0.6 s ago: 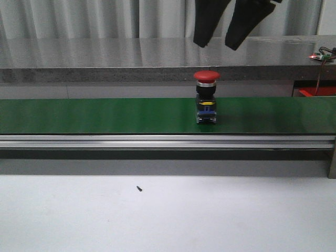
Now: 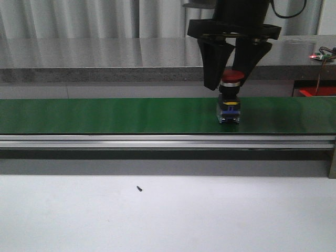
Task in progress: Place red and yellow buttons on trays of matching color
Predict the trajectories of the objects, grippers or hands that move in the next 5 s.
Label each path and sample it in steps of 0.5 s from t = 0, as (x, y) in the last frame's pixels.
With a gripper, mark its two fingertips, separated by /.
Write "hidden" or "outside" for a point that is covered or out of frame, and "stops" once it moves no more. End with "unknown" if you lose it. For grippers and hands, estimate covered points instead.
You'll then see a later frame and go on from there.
robot's right gripper: (214, 85)/(238, 83) (236, 75)/(253, 72) outside outside outside outside outside outside outside outside outside

